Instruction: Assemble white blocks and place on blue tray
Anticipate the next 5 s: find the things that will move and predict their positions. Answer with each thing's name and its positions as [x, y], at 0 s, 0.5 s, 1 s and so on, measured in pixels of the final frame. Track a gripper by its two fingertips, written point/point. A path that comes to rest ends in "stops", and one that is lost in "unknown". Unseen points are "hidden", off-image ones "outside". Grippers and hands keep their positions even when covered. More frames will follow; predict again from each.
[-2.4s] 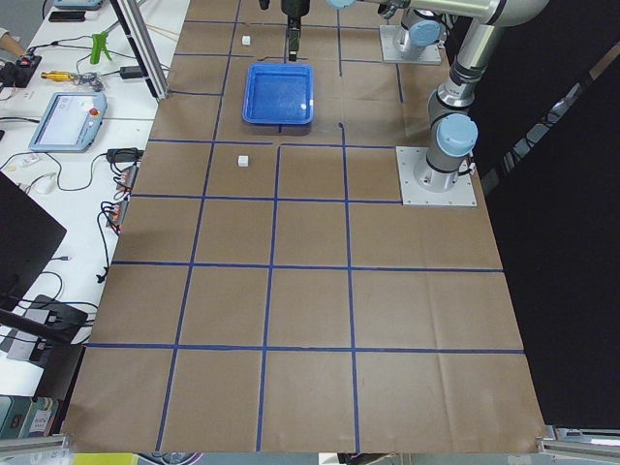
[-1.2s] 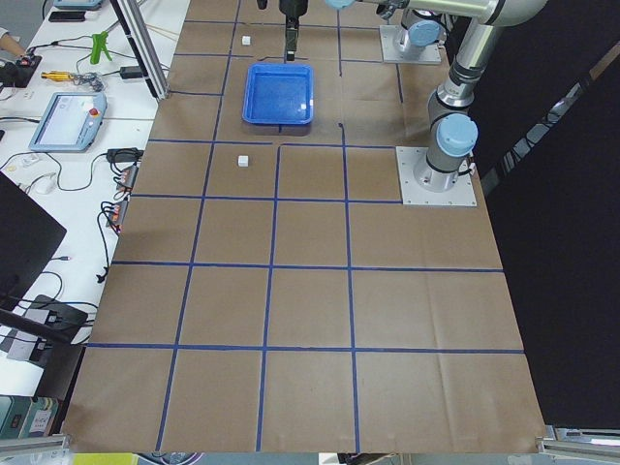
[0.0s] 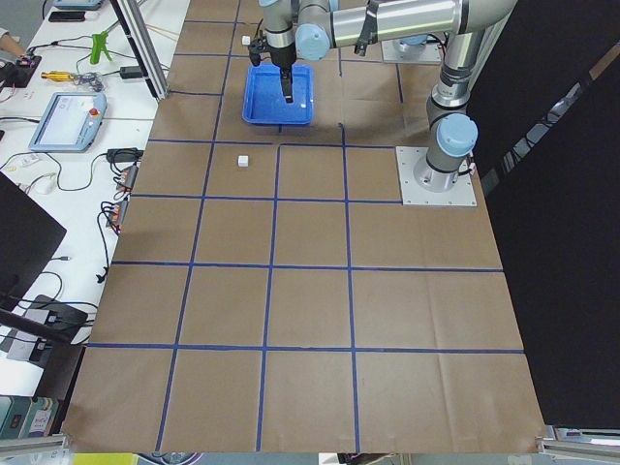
small white block: [243, 161] [243, 161] [243, 161] [243, 161] [243, 161] [243, 161] [245, 147] [246, 133] [255, 108] [267, 87] [275, 90]
robot's left gripper: [290, 104]/[290, 87] [280, 140]/[280, 122] [260, 160]/[260, 140] [239, 163]/[241, 144] [239, 164]/[243, 145] [242, 171]/[247, 153] [242, 161]/[244, 154] [243, 142]/[246, 135] [255, 98]/[262, 94] [270, 79]/[279, 76] [280, 89]/[288, 87]
robot's right gripper: outside outside [258, 7]/[238, 8] [260, 26]/[241, 26] [257, 34]/[238, 33] [259, 38]/[240, 37] [256, 39]/[239, 38] [257, 40]/[241, 39] [256, 41]/[244, 41] [254, 41]/[245, 41] [251, 35]/[244, 35]

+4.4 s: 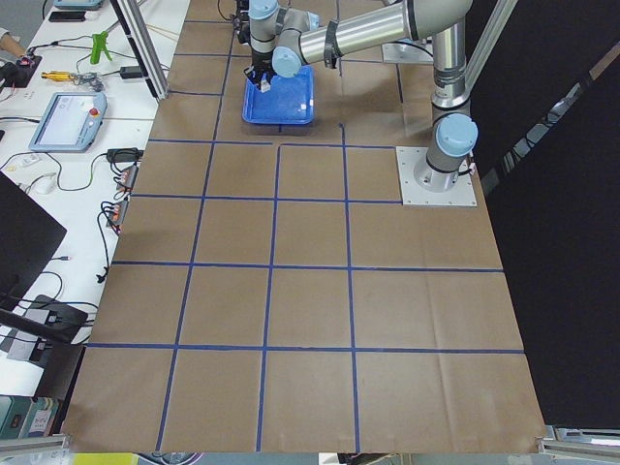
small white block: [264, 86] [273, 90] [282, 93] [285, 96] stops
small white block: hidden hidden [255, 18] [266, 20] [282, 22] hidden hidden hidden hidden hidden [283, 90]
robot's left gripper: [266, 81]/[274, 78] [278, 86]/[286, 84] [281, 93]/[290, 91] [284, 97]/[292, 96] [283, 101]/[292, 100] [279, 97]/[295, 95] [267, 80]/[288, 75] [259, 80]/[277, 67] [272, 78]/[280, 59] [288, 78]/[289, 59] [307, 80]/[303, 62]
robot's right gripper: [254, 42]/[245, 41] [252, 38]/[244, 38] [253, 24]/[245, 23] [276, 23]/[268, 22] [289, 25]/[281, 24] [292, 28]/[284, 27] [292, 29]/[284, 28] [290, 35]/[281, 34] [283, 64]/[275, 63] [286, 85]/[278, 84] [290, 92]/[282, 91]

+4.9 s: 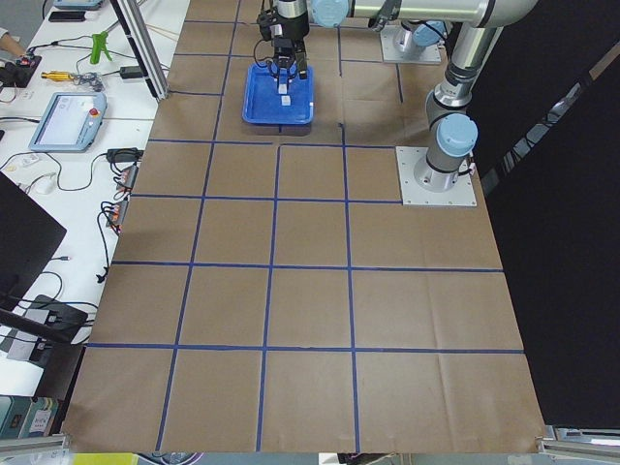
robot's left gripper: [305, 79]/[301, 61] [299, 73]/[295, 54] [293, 66]/[290, 47] [294, 63]/[291, 44] [296, 63]/[295, 43] stops

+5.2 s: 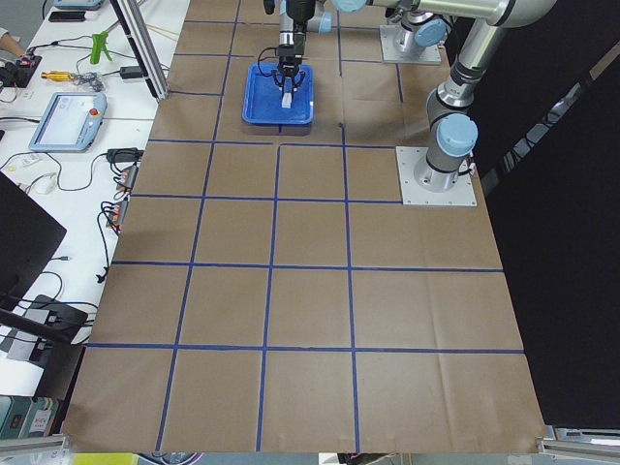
robot's right gripper: [294, 99]/[285, 98] [293, 99]/[285, 98] [293, 99]/[285, 99] [295, 99]/[283, 98] [295, 94]/[275, 92] [288, 84]/[268, 81] [289, 65]/[275, 60] [291, 31]/[285, 24] outside outside outside

